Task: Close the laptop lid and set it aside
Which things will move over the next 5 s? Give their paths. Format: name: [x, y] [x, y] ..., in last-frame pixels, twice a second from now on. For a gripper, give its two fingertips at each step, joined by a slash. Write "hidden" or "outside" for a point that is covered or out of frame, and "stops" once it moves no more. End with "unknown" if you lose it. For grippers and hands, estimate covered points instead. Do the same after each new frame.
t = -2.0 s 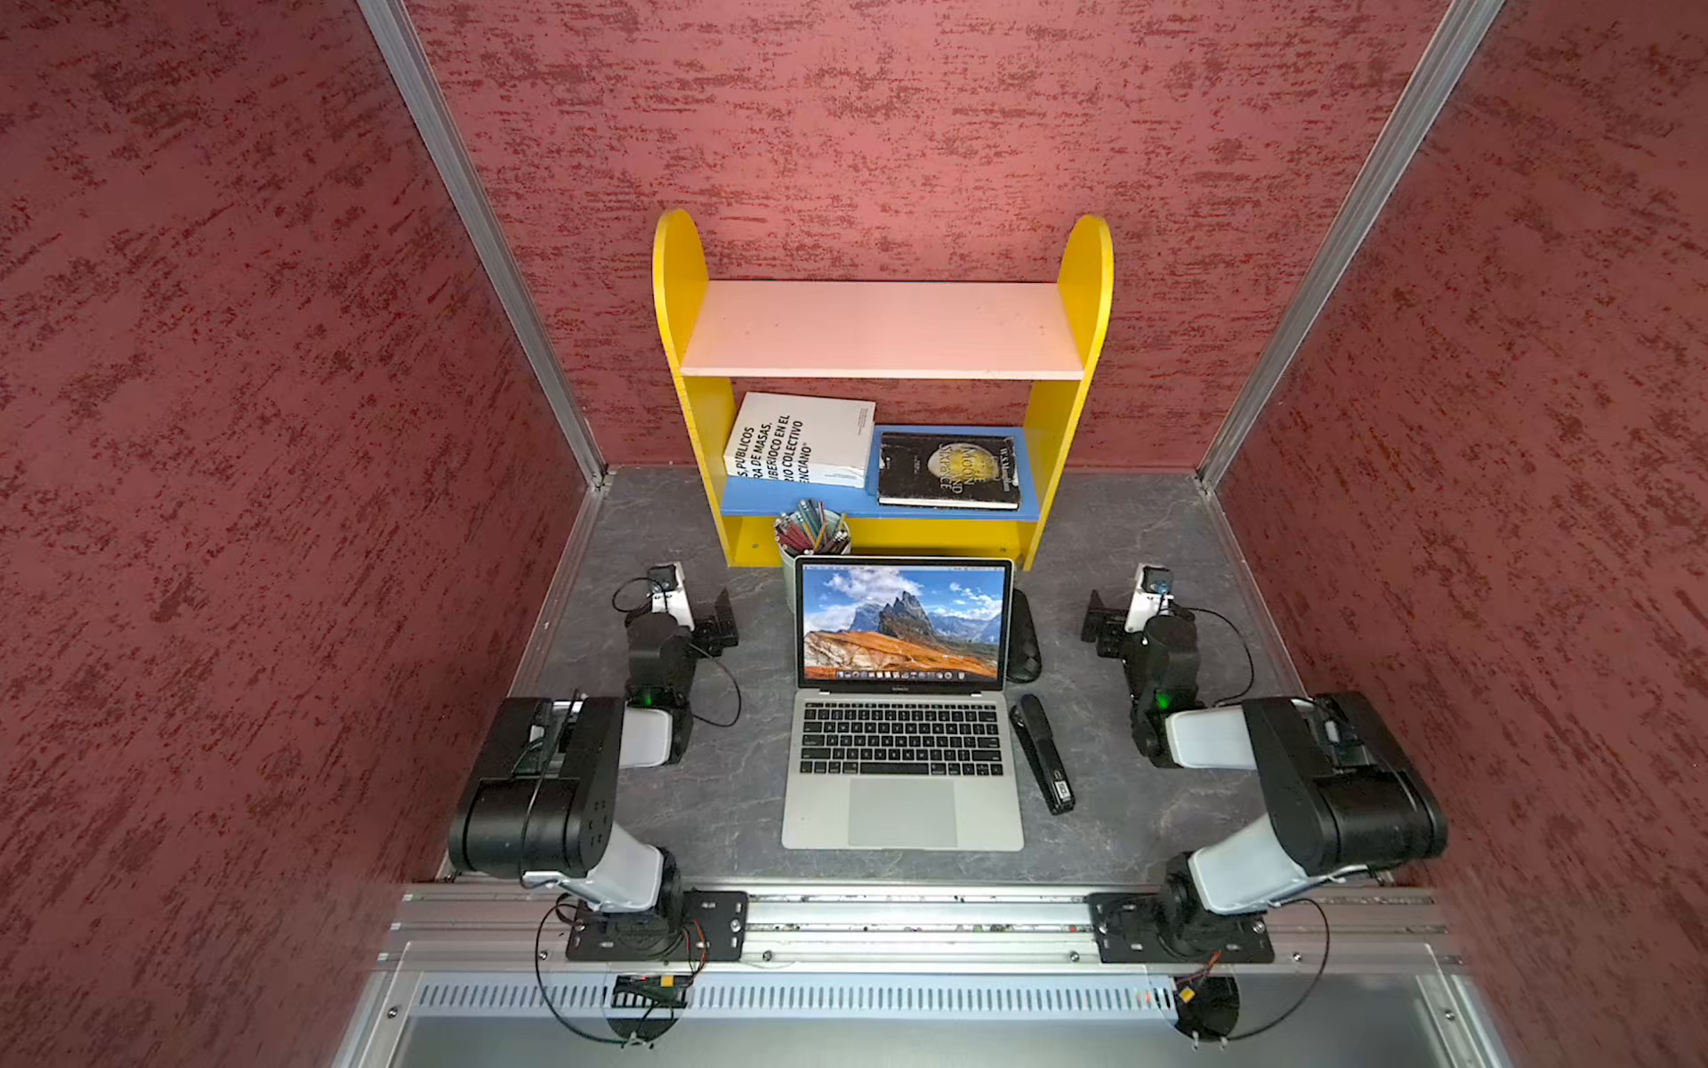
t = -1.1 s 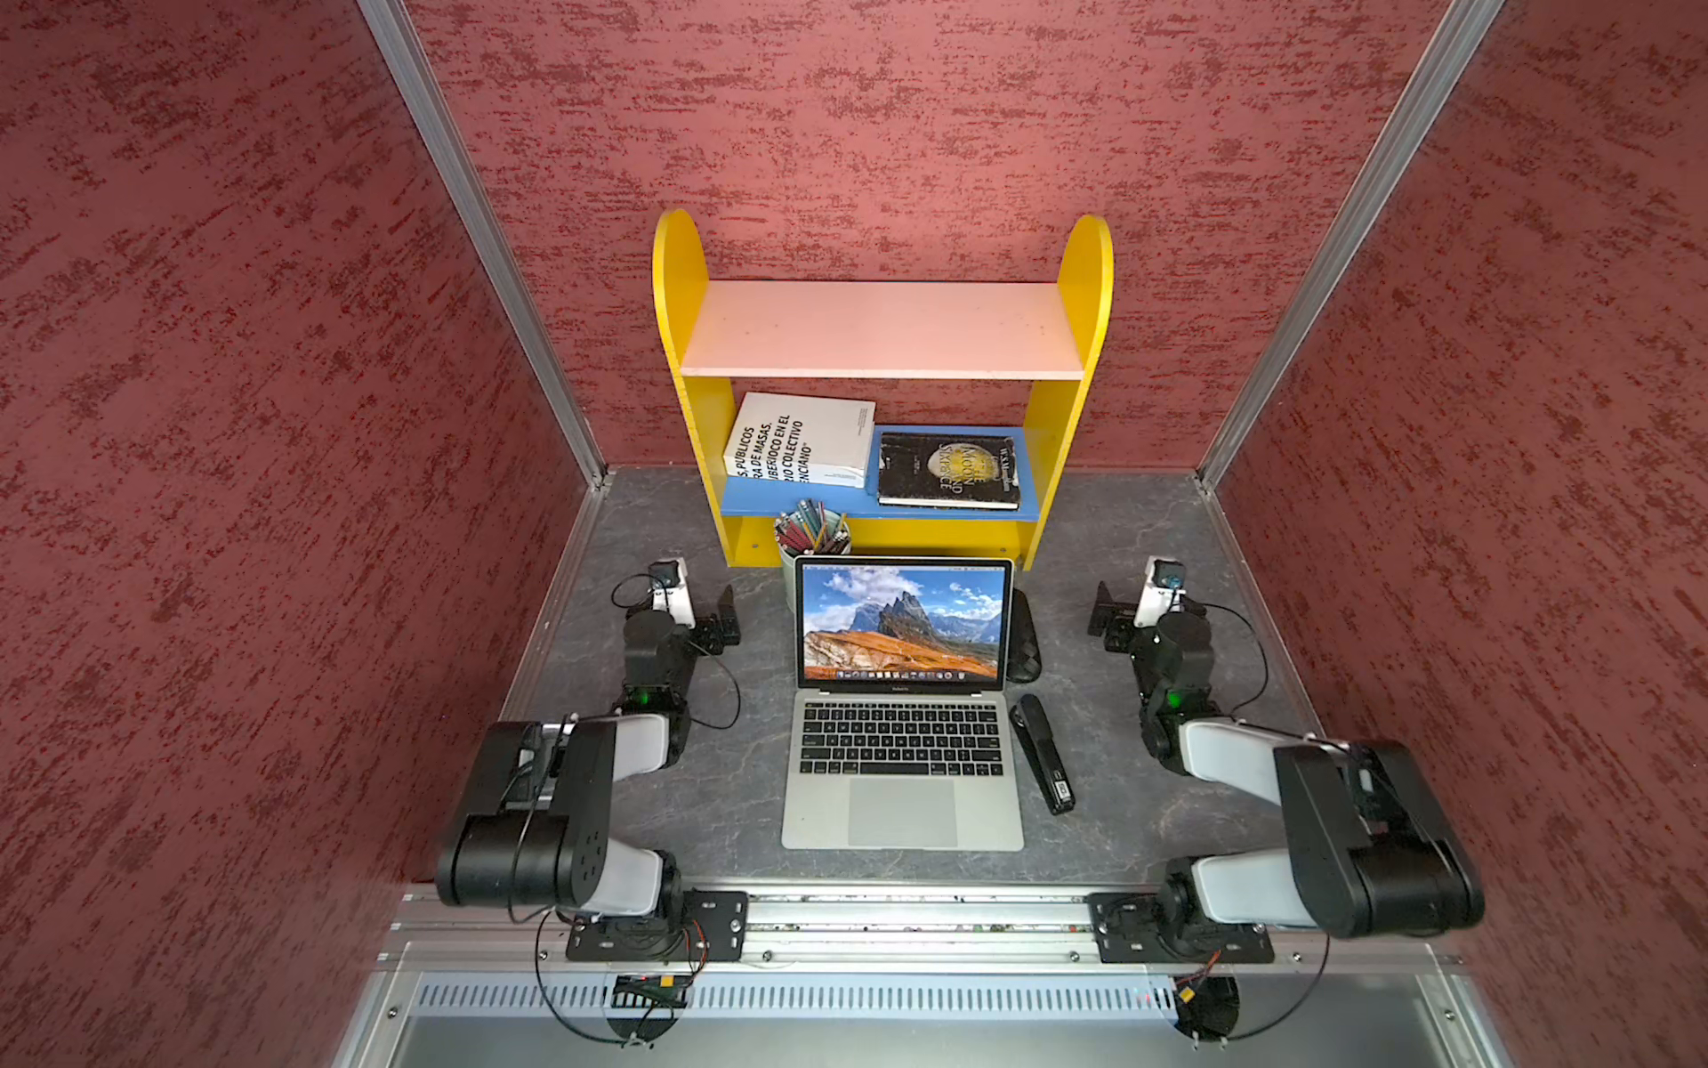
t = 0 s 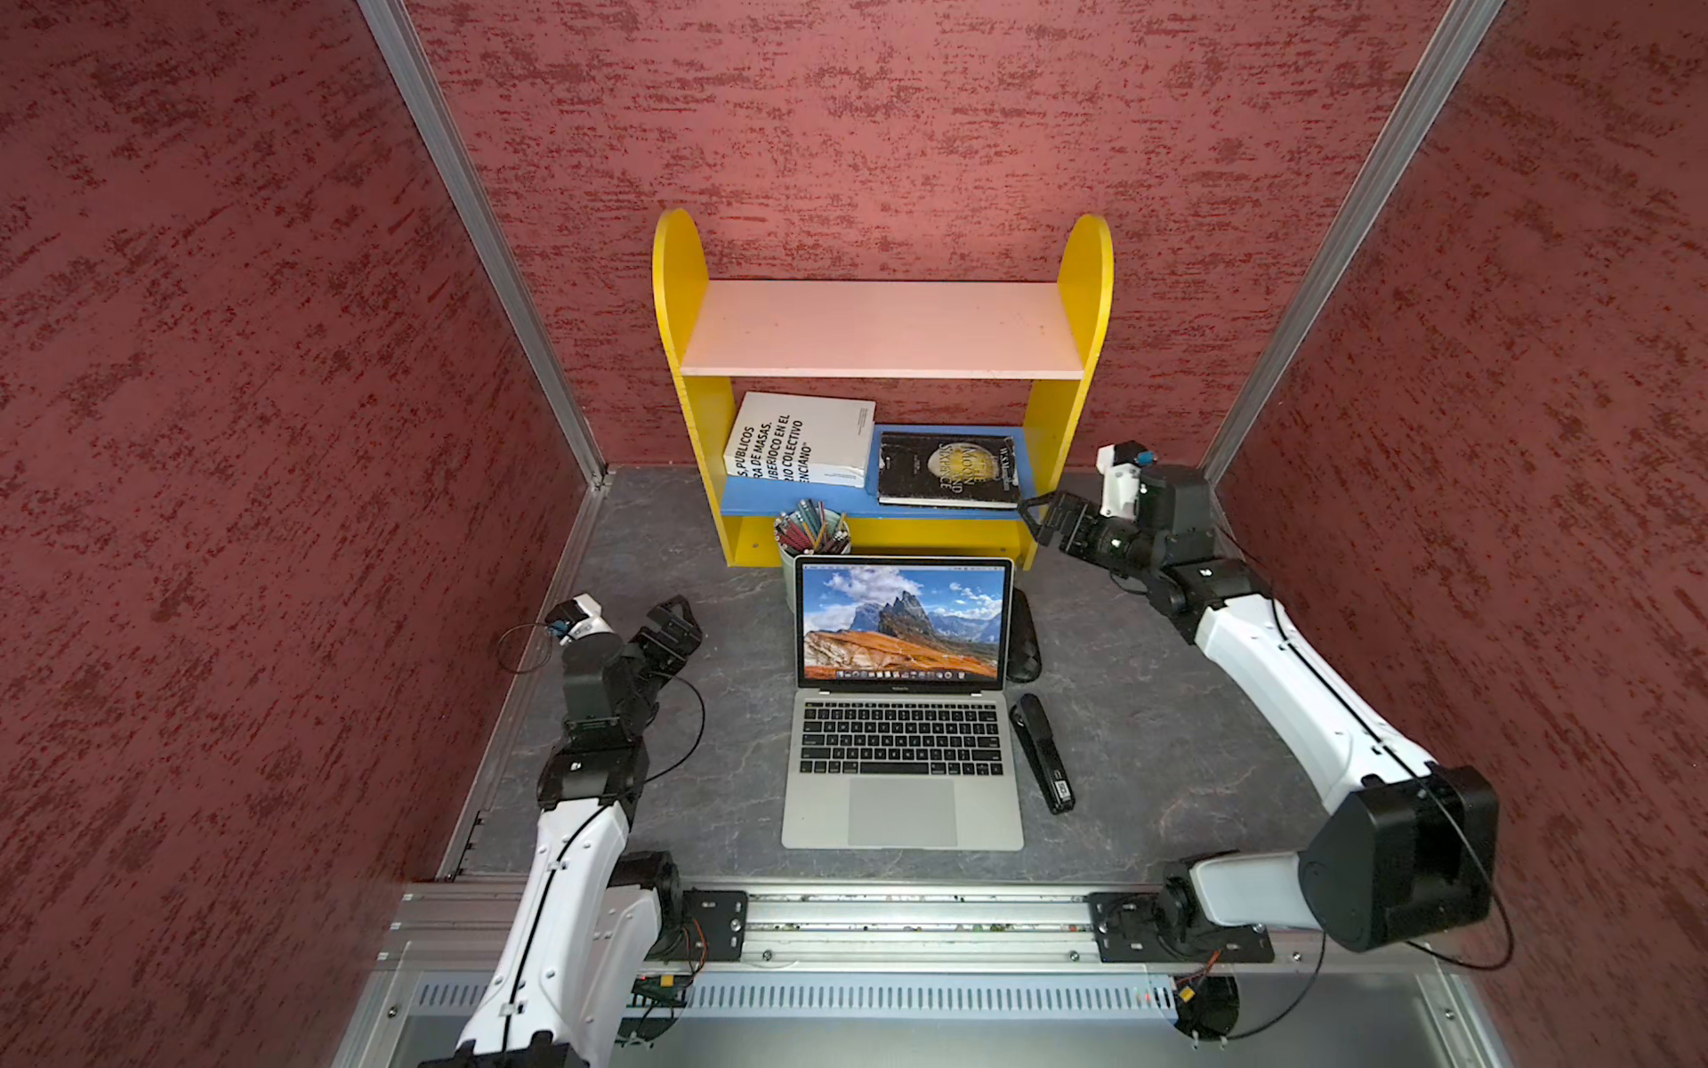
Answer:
robot's right gripper: [1022, 507]/[1068, 525] [911, 512]/[959, 520] [876, 527]/[925, 531] [873, 560]/[917, 550] [876, 573]/[916, 556] [870, 581]/[908, 561] [857, 595]/[895, 569] [857, 602]/[895, 572] [857, 612]/[895, 578] [857, 620]/[895, 583] [857, 630]/[895, 591]

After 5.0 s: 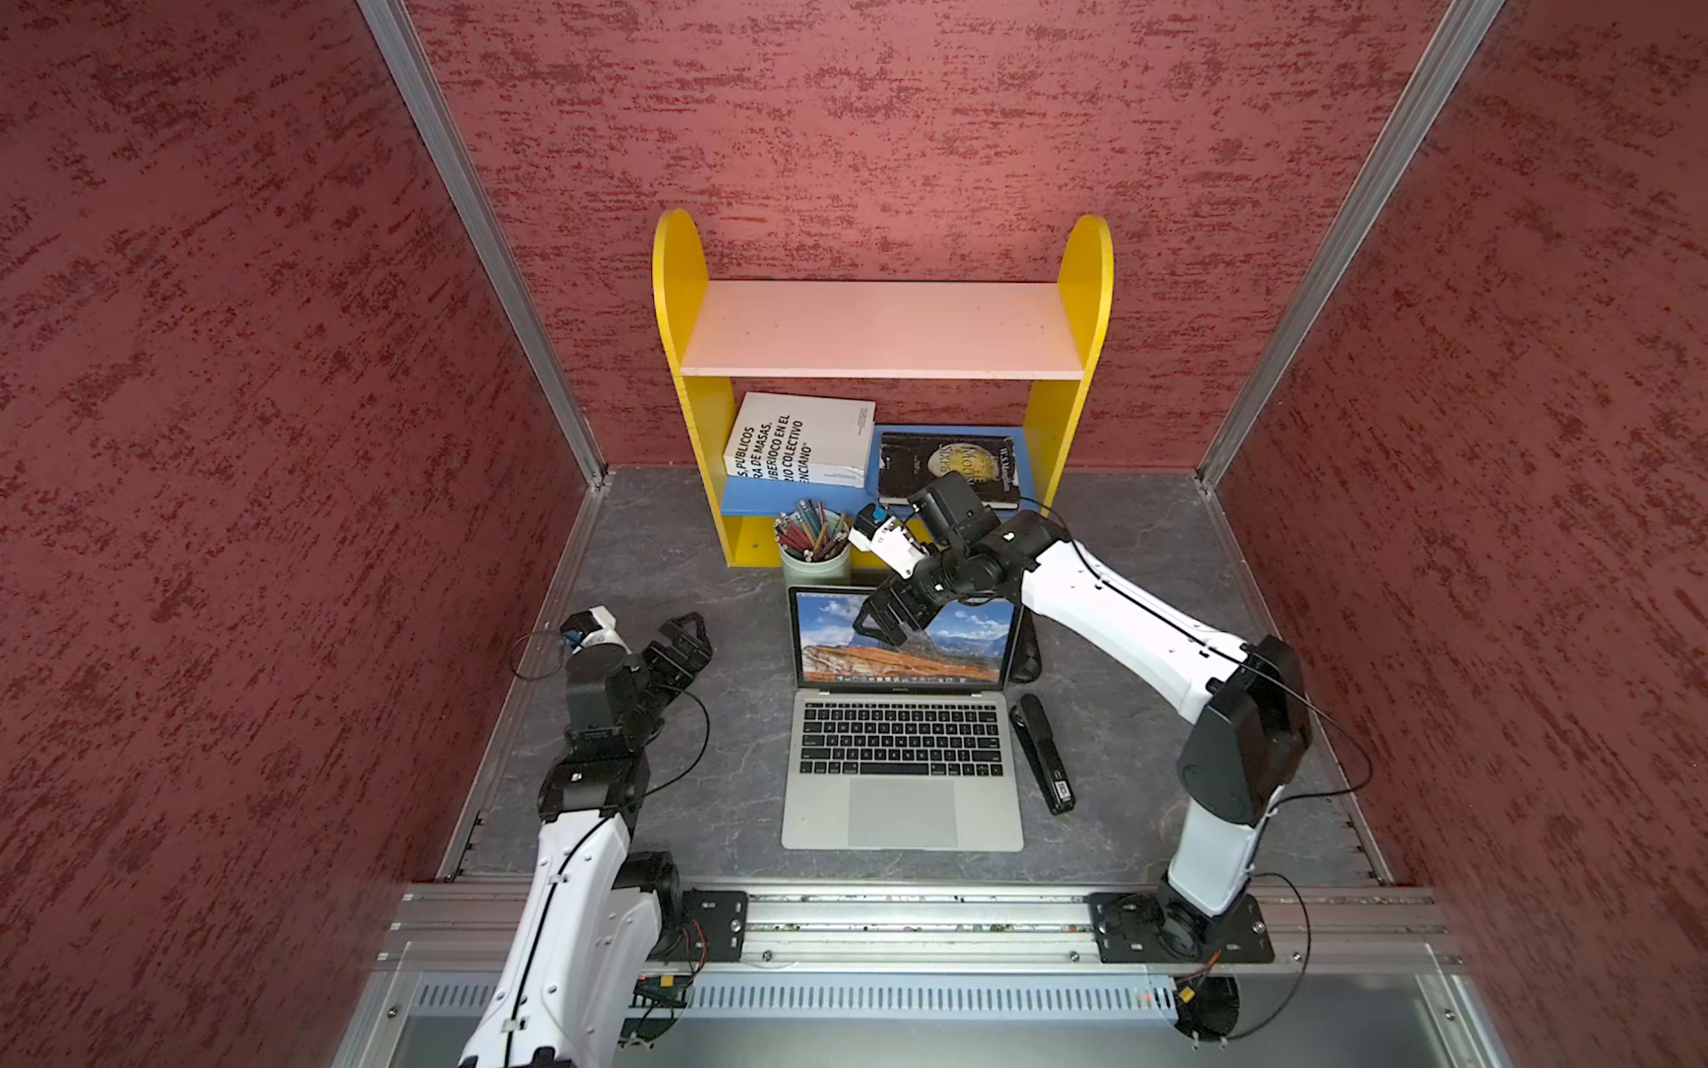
silver laptop: [902, 718] [902, 721] [902, 724] [902, 729] [902, 732] [902, 740] [902, 749] [902, 765] stops
robot's right gripper: [857, 630]/[895, 591] [856, 637]/[894, 596] [855, 645]/[893, 602] [847, 658]/[884, 611] [846, 671]/[883, 621] [845, 687]/[882, 635] [846, 709]/[881, 655] [850, 756]/[883, 701] [848, 769]/[880, 713] [847, 785]/[878, 727] [847, 803]/[877, 743]

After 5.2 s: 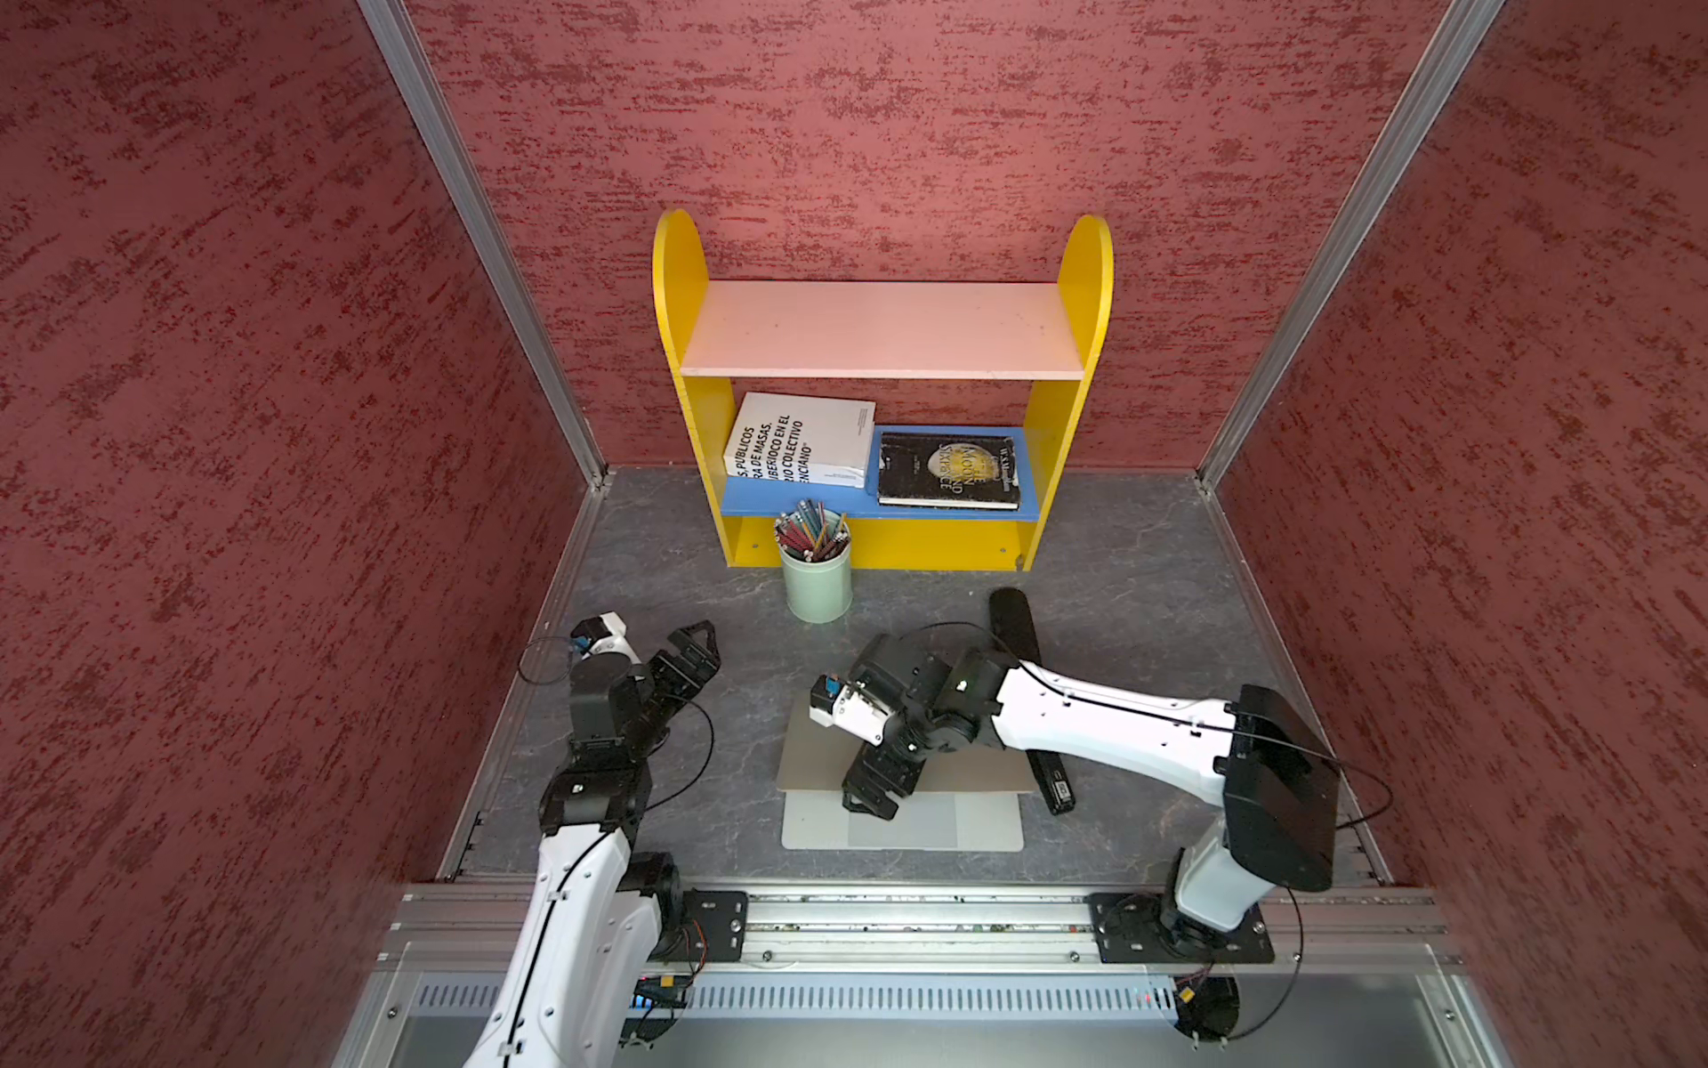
robot's left gripper: [670, 664]/[711, 626] [681, 677]/[723, 639] [689, 680]/[732, 644] [695, 685]/[738, 650] [716, 703]/[763, 671] [743, 715]/[796, 691] [773, 732]/[831, 717] [784, 748]/[845, 740] [774, 759]/[836, 749] [763, 772]/[826, 760] [761, 791]/[824, 779]
robot's right gripper: [848, 809]/[877, 749] [848, 818]/[878, 759] [848, 832]/[878, 774] [855, 844]/[886, 788] [866, 833]/[901, 777] [890, 816]/[934, 766] [924, 792]/[978, 759] [957, 794]/[1015, 778] [981, 804]/[1039, 805] stops

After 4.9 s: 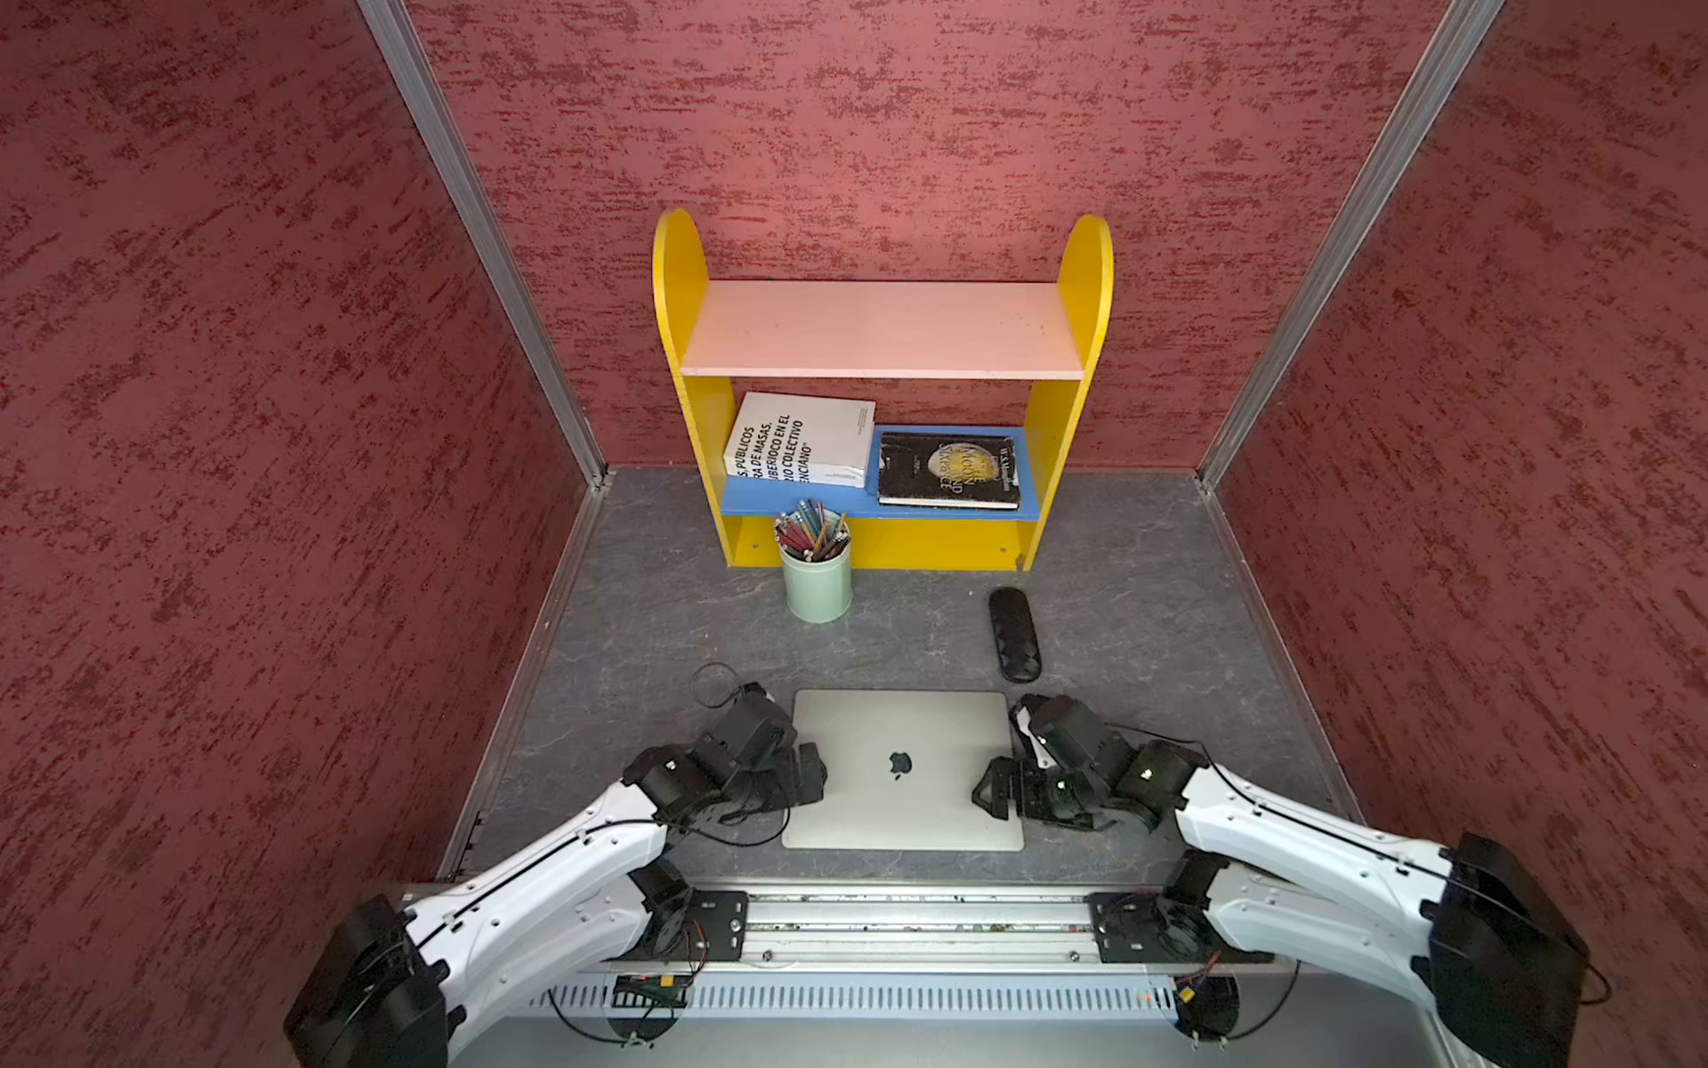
robot's left gripper: [760, 788]/[824, 775] [770, 792]/[832, 780] [788, 781]/[847, 770] [788, 779]/[845, 768] [785, 778]/[838, 763] [784, 778]/[830, 762] [787, 776]/[826, 758] [808, 784]/[839, 768] [814, 784]/[836, 769] [806, 787]/[833, 768] [793, 789]/[821, 770]
robot's right gripper: [975, 799]/[1031, 808] [969, 791]/[1024, 802] [961, 783]/[1014, 794] [960, 780]/[1011, 794] [956, 775]/[1006, 789] [954, 771]/[1003, 786] [955, 770]/[1001, 784] [948, 773]/[989, 788] stops

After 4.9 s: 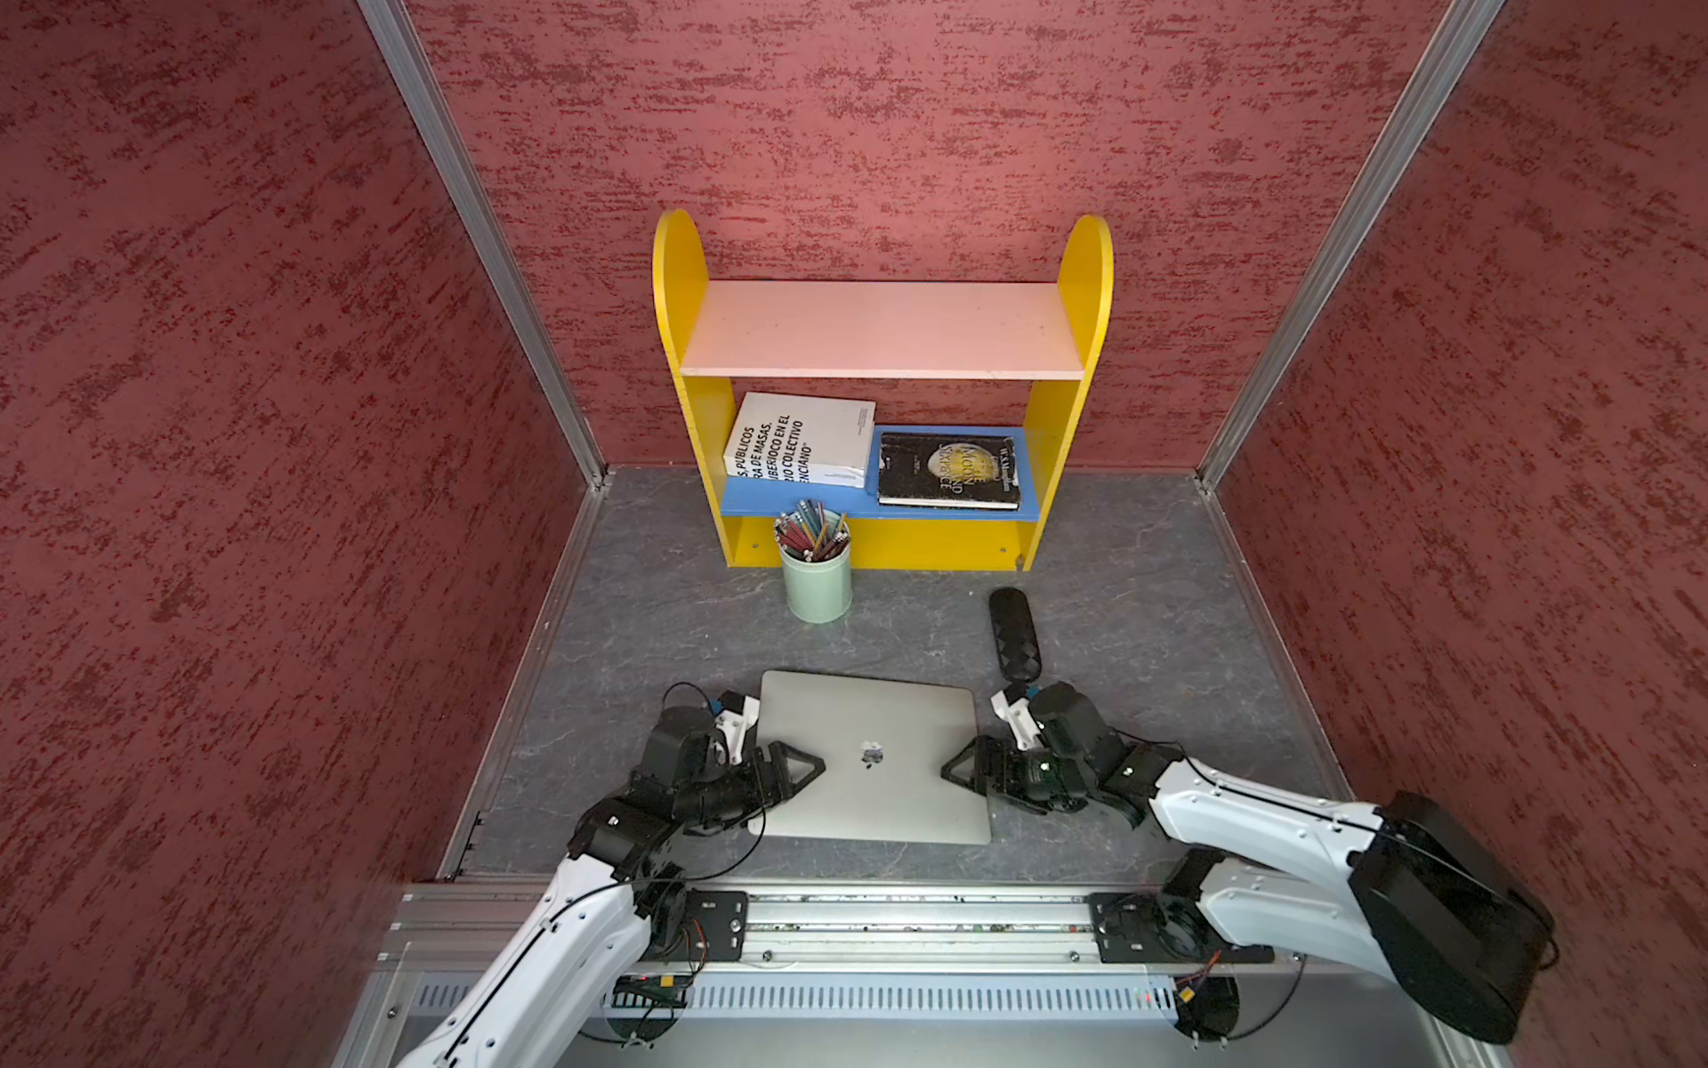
silver laptop: [870, 758] [870, 754] [871, 750] [875, 745] [878, 742] [878, 737] [883, 724] [891, 709] [891, 700] stops
robot's left gripper: [794, 787]/[823, 768] [790, 783]/[813, 769] [795, 775]/[807, 768] [806, 764]/[812, 759] [808, 760]/[814, 756] [810, 754]/[814, 749] [812, 742]/[816, 738] [815, 728]/[819, 724] stops
robot's right gripper: [942, 777]/[982, 791] [939, 775]/[978, 789] [938, 772]/[978, 786] [940, 772]/[980, 787] [945, 769]/[985, 784] [953, 762]/[990, 778] [965, 753]/[999, 770] [970, 750]/[1001, 769] [974, 749]/[993, 764] [976, 750]/[988, 760] [986, 742]/[991, 749]

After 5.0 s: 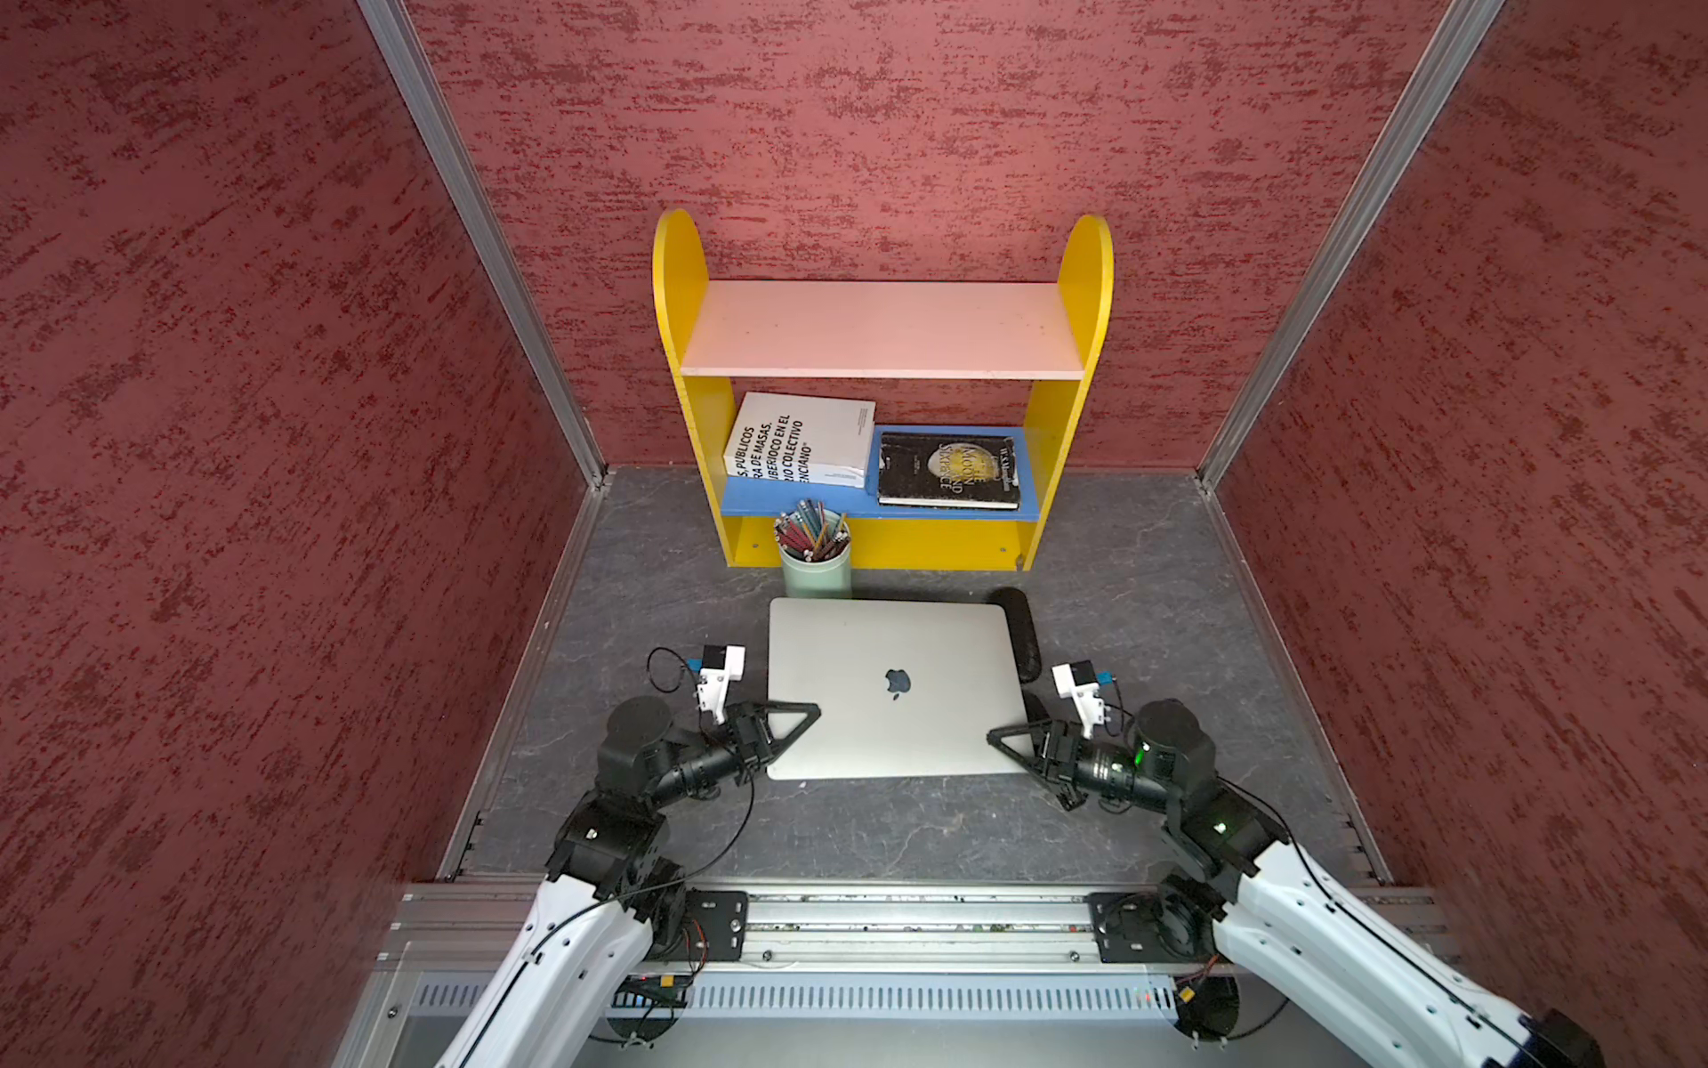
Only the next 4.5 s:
silver laptop: [897, 689] [897, 681] [899, 674] [903, 652] [907, 622] [910, 588] [913, 554] [915, 518] [913, 478] [904, 434]
robot's left gripper: [818, 717]/[820, 713] [819, 713]/[821, 708] [821, 705]/[823, 700] [824, 687]/[825, 682] [822, 656]/[823, 650] [823, 623]/[824, 617] [824, 582]/[824, 576] [824, 548]/[825, 542] [823, 513]/[823, 506] [815, 463]/[815, 457]
robot's right gripper: [986, 741]/[991, 748] [989, 729]/[993, 735] [993, 717]/[996, 723] [1000, 690]/[1002, 695] [1004, 662]/[1005, 667] [1006, 636]/[1007, 640] [1007, 599]/[1008, 604] [1008, 565]/[1010, 570] [1007, 528]/[1009, 534] [996, 478]/[999, 484]

